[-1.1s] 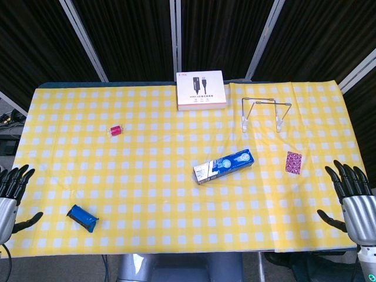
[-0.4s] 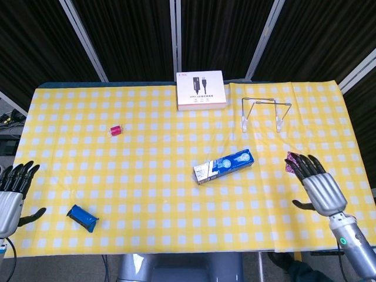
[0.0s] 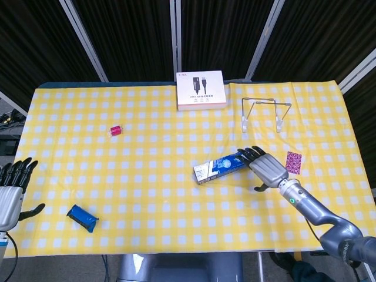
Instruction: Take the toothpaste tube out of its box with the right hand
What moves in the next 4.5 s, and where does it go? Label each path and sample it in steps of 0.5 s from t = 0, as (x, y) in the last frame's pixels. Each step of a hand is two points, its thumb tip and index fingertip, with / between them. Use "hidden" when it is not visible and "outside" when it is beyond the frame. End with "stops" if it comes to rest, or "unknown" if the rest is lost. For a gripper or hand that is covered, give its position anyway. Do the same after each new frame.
blue and white toothpaste box: (224, 166) (224, 166) (225, 167) (227, 161) (233, 144) (236, 125) (234, 137) (231, 163) (230, 184) (230, 184)
blue and white toothpaste tube: hidden hidden hidden hidden hidden (189, 154) (167, 153) (162, 156) stops
right robot hand: (255, 189)/(236, 156) (234, 182)/(216, 155) (231, 175)/(220, 157) (233, 169)/(220, 154) (239, 155)/(218, 148) (244, 136)/(214, 140) (241, 149)/(216, 144) (234, 172)/(218, 155) (239, 190)/(222, 161) (279, 196)/(273, 157)

